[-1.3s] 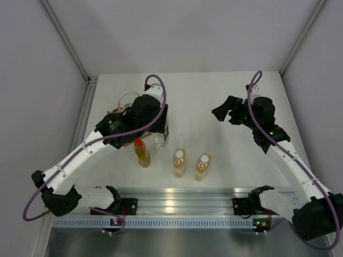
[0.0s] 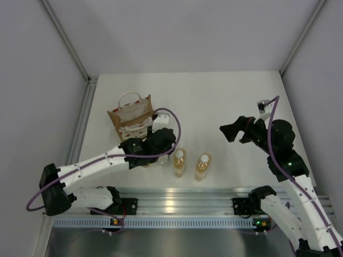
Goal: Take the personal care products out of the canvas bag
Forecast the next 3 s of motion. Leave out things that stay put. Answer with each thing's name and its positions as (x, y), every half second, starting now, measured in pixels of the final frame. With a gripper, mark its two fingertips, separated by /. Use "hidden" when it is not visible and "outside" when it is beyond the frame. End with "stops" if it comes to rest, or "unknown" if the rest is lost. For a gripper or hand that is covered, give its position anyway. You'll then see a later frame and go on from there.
robot's left gripper: (159, 142)/(169, 143) (159, 143)/(169, 144) (156, 140)/(172, 141) (148, 113)/(169, 111) (96, 114)/(115, 104) (85, 136)/(107, 127) (90, 143)/(111, 135)
robot's right gripper: (221, 127)/(237, 124) (224, 130)/(239, 127) (224, 130)/(239, 127) (234, 124)/(253, 123) (247, 123)/(269, 124) (261, 127)/(285, 130) (259, 132)/(284, 134)

